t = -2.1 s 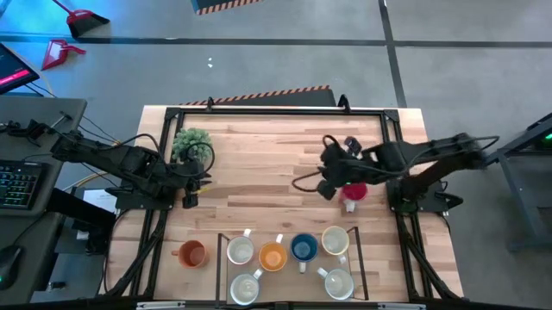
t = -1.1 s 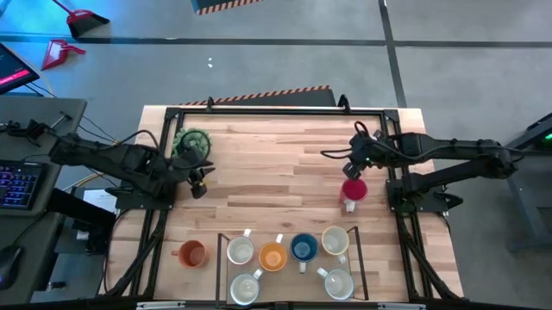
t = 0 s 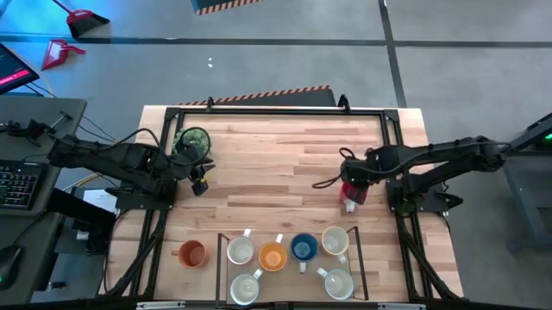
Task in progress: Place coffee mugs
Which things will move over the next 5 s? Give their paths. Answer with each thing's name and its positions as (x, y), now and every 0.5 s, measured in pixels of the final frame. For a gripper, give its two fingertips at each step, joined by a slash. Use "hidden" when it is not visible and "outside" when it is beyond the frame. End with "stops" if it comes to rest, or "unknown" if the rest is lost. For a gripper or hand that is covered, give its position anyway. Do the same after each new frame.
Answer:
robot's left gripper: (213, 161)/(215, 165) (213, 161)/(215, 165) (213, 161)/(215, 165) (213, 161)/(215, 165) (213, 161)/(215, 165) (214, 161)/(215, 165) (228, 162)/(229, 166) (259, 149)/(260, 153) (291, 149)/(291, 153) (314, 160)/(313, 164) (315, 164)/(314, 169)
robot's right gripper: (353, 181)/(355, 177) (355, 183)/(358, 179) (351, 184)/(353, 179) (351, 190)/(353, 186) (345, 190)/(347, 186) (345, 185)/(348, 181) (338, 167)/(341, 163) (334, 160)/(337, 156) (355, 119)/(359, 114) (357, 117)/(362, 112) (356, 123)/(359, 118)

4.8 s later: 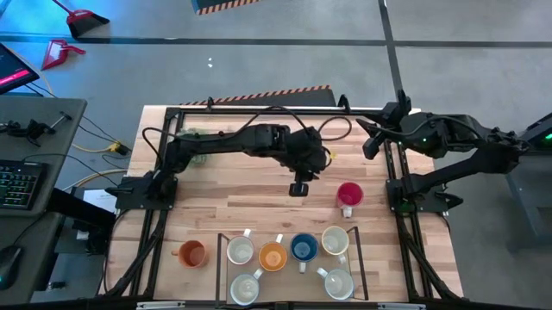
robot's left gripper: (319, 173)/(318, 177) (282, 144)/(282, 145) (203, 155)/(203, 155) (205, 176)/(205, 176) (213, 200)/(213, 200) (198, 204)/(198, 204) (188, 223)/(189, 228) (185, 236)/(187, 243) (188, 237)/(190, 243) stops
robot's right gripper: (356, 119)/(360, 115) (356, 127)/(360, 122) (352, 140)/(354, 135) (343, 170)/(344, 169) (344, 175)/(344, 173) (344, 174)/(344, 173) (344, 174)/(345, 173) (345, 175)/(345, 174) (344, 177)/(345, 176) stops

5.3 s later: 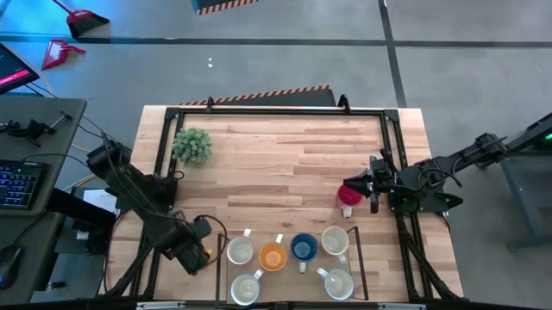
terracotta mug: (192, 254) (192, 251) (189, 241) (196, 225) (219, 195) (246, 186) (257, 194) (264, 196) stops
robot's left gripper: (191, 239)/(194, 245) (189, 240)/(190, 241) (186, 231)/(187, 231) (190, 214)/(190, 214) (213, 179)/(213, 179) (241, 171)/(241, 171) (253, 179)/(253, 179) (266, 180)/(266, 180) (271, 183)/(271, 183) (266, 187)/(266, 187) (267, 186)/(266, 189)

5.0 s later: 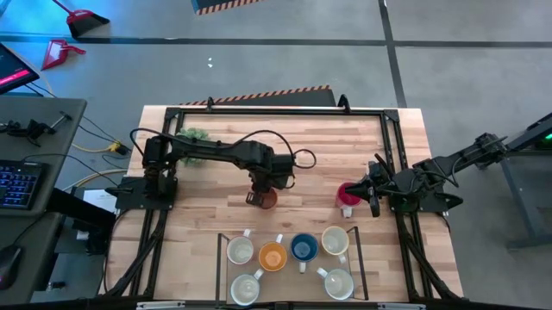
robot's left gripper: (267, 186)/(266, 189) (271, 177)/(269, 181) (262, 176)/(261, 182) (264, 177)/(262, 183) (258, 176)/(256, 182) (229, 169)/(229, 173) (236, 175)/(236, 179) (256, 174)/(256, 182) (264, 177)/(264, 185) (267, 179)/(267, 187) (269, 180)/(267, 186)
robot's right gripper: (345, 191)/(345, 190) (345, 191)/(345, 190) (345, 191)/(345, 190) (345, 191)/(345, 190) (344, 184)/(344, 183) (344, 184)/(344, 182) (344, 180)/(344, 179) (344, 177)/(345, 176) (344, 179)/(345, 178) stops

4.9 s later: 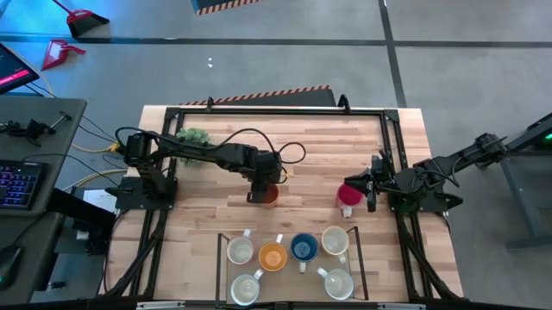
robot's left gripper: (269, 179)/(267, 187) (268, 184)/(268, 184) (261, 184)/(261, 184) (254, 185)/(254, 185) (256, 179)/(258, 180) (254, 181)/(256, 182) (251, 176)/(256, 182) (263, 173)/(264, 181) (271, 174)/(270, 182) (269, 179)/(267, 187) (269, 176)/(268, 182)

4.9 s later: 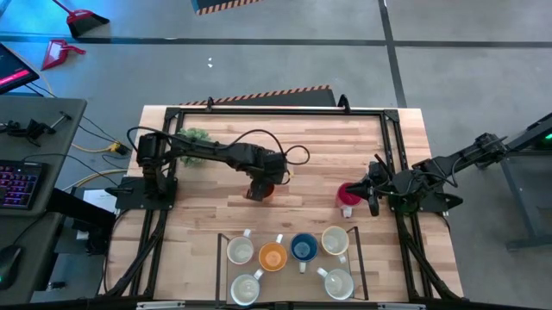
terracotta mug: (262, 189) (267, 188) (273, 178) (273, 190) (274, 187) (283, 192) (288, 194) (289, 195) (284, 198) stops
robot's left gripper: (268, 177)/(266, 184) (272, 179)/(271, 180) (275, 169)/(275, 169) (273, 175)/(273, 175) (272, 173)/(272, 174) (281, 178)/(281, 178) (286, 182)/(286, 183) (286, 185)/(286, 185) (272, 188)/(272, 189) (277, 187)/(279, 190) (277, 187)/(279, 190)

